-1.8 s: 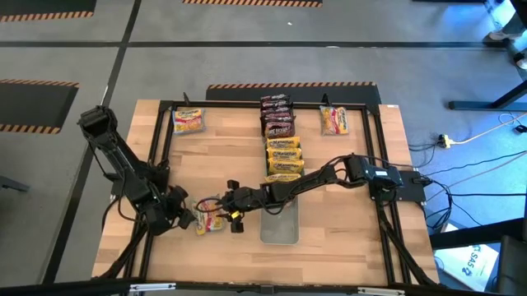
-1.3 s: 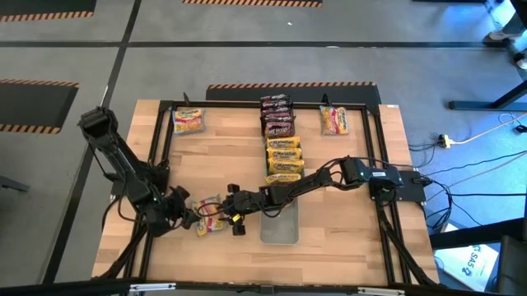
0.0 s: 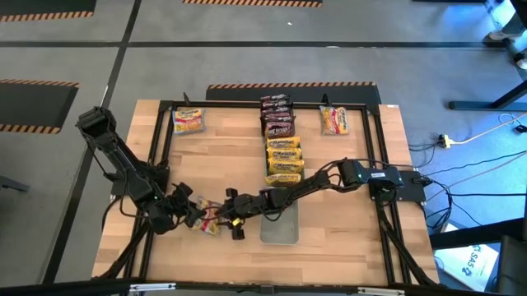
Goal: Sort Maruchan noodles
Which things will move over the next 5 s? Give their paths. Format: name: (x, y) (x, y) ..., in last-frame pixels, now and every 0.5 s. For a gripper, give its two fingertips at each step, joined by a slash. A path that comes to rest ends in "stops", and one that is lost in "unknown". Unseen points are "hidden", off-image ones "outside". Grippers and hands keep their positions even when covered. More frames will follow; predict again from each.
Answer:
yellow and pink Maruchan noodle packet: (209, 216) (207, 215) (205, 220) (210, 214) (217, 208) (226, 206) (236, 197) (238, 183) (234, 183) (230, 183) (230, 187)
robot's left gripper: (202, 208)/(208, 214) (205, 209)/(208, 214) (207, 215)/(206, 223) (214, 207)/(213, 215) (218, 202)/(217, 210) (211, 192)/(210, 205) (212, 191)/(211, 204) (226, 182)/(226, 197) (233, 179)/(233, 192) (231, 184)/(231, 191) (229, 188)/(229, 195)
robot's right gripper: (216, 221)/(216, 211) (216, 218)/(216, 208) (222, 219)/(221, 209) (218, 219)/(220, 202) (219, 215)/(219, 209) (233, 210)/(233, 204) (243, 203)/(244, 196) (243, 191)/(244, 184) (234, 191)/(235, 183) (239, 194)/(241, 179) (247, 192)/(249, 173)

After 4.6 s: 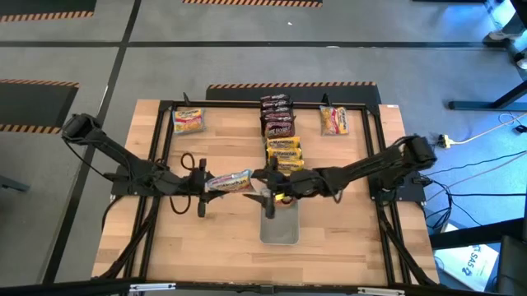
yellow and pink Maruchan noodle packet: (230, 183) (230, 188) (230, 190) (232, 191) (245, 195) (273, 206) (277, 208) stops
robot's left gripper: (230, 184)/(230, 191) (229, 189)/(229, 196) (230, 190)/(230, 197) (230, 190)/(230, 197) (228, 190)/(227, 201) (227, 191)/(226, 202) (228, 189)/(227, 200) stops
robot's right gripper: (242, 194)/(245, 177) (244, 191)/(246, 172) (230, 198)/(231, 181) (228, 197)/(229, 188) (246, 199)/(246, 195) (267, 214)/(267, 211) (274, 214)/(274, 211) (275, 212)/(276, 206) (278, 215)/(279, 203) (291, 181)/(294, 172) (326, 129)/(335, 126)

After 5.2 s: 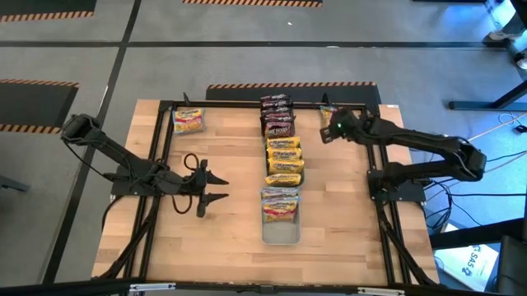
yellow and pink Maruchan noodle packet: (334, 121) (334, 121) (335, 122) (336, 144) (332, 172) (333, 189) (327, 206) (322, 231) stops
robot's left gripper: (229, 184)/(229, 195) (230, 183)/(230, 194) (230, 183)/(230, 193) (230, 183)/(230, 193) (230, 183)/(230, 193) (230, 183)/(230, 193) (230, 183)/(230, 193) (230, 185)/(230, 195) (252, 216)/(252, 228) (299, 254)/(299, 267) (321, 251)/(321, 263)
robot's right gripper: (330, 126)/(339, 123) (336, 116)/(336, 116) (332, 118)/(332, 118) (329, 144)/(329, 144) (324, 174)/(324, 174) (335, 171)/(335, 171) (332, 204)/(332, 204) (323, 232)/(323, 232) (331, 219)/(331, 219) (338, 222)/(338, 221) (332, 228)/(332, 217)

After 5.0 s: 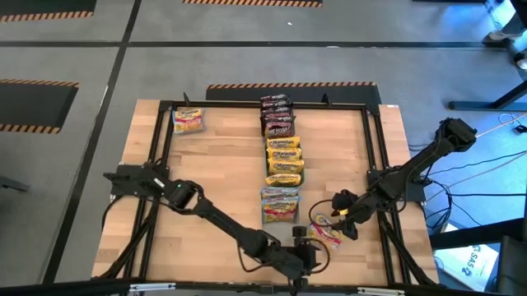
yellow and pink Maruchan noodle packet: (325, 233) (326, 234) (325, 235) (324, 238) (321, 242) (318, 246) (316, 247) (313, 246) stops
robot's left gripper: (321, 251)/(321, 263) (321, 247)/(322, 259) (319, 243)/(320, 255) (319, 244)/(320, 255) (319, 244)/(320, 255) (323, 254)/(323, 266) (295, 261)/(294, 274) (265, 267)/(264, 279) (255, 266)/(254, 278) (282, 277)/(281, 290) (307, 268)/(307, 280)
robot's right gripper: (332, 228)/(332, 217) (329, 227)/(330, 219) (329, 229)/(331, 221) (324, 237)/(326, 229) (323, 235)/(323, 235) (319, 238)/(319, 238) (324, 245)/(324, 245) (320, 243)/(320, 243) (315, 238)/(315, 238) (324, 243)/(327, 229) (322, 236)/(326, 221)

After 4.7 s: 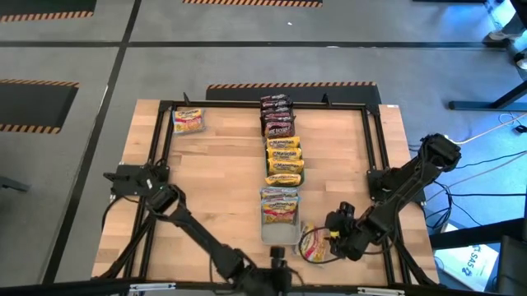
yellow and pink Maruchan noodle packet: (312, 243) (315, 243) (314, 243) (313, 243) (314, 245) (314, 256) (313, 261) stops
robot's left gripper: (298, 274)/(297, 287) (307, 265)/(308, 277) (301, 261)/(302, 273) (290, 270)/(293, 282) (297, 253)/(302, 264) (295, 252)/(300, 263) (296, 263)/(299, 274) (295, 272)/(296, 285) (300, 279)/(301, 292) (297, 264)/(299, 276) (297, 257)/(300, 268)
robot's right gripper: (324, 239)/(328, 223) (321, 239)/(324, 224) (321, 246)/(323, 231) (319, 244)/(322, 229) (318, 244)/(322, 229) (322, 261)/(326, 247) (313, 256)/(319, 244) (317, 270)/(318, 254) (320, 278)/(318, 260) (322, 275)/(321, 257) (324, 290)/(324, 273)

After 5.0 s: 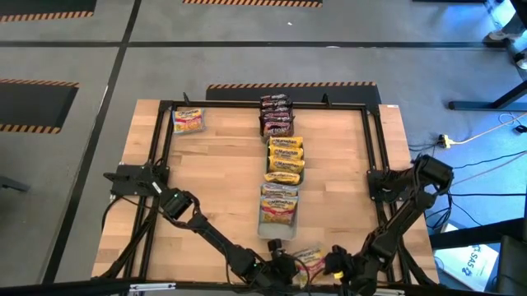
yellow and pink Maruchan noodle packet: (311, 265) (313, 266) (314, 267) (315, 268) (318, 269) (320, 269) (321, 268) (323, 266) (321, 266) (312, 264) (286, 240)
robot's left gripper: (297, 257)/(300, 268) (299, 258)/(303, 269) (297, 274)/(299, 286) (293, 258)/(297, 269) (300, 273)/(301, 285) (305, 281)/(305, 294) (308, 272)/(308, 284) (309, 266)/(310, 278) (307, 269)/(308, 282) (290, 277)/(289, 290) (261, 276)/(260, 288)
robot's right gripper: (324, 290)/(324, 273) (325, 293)/(322, 275) (323, 277)/(323, 259) (326, 289)/(325, 272) (330, 270)/(331, 253) (324, 260)/(328, 248) (320, 267)/(323, 257) (316, 270)/(318, 261) (315, 269)/(316, 265) (315, 276)/(315, 269) (292, 255)/(292, 247)

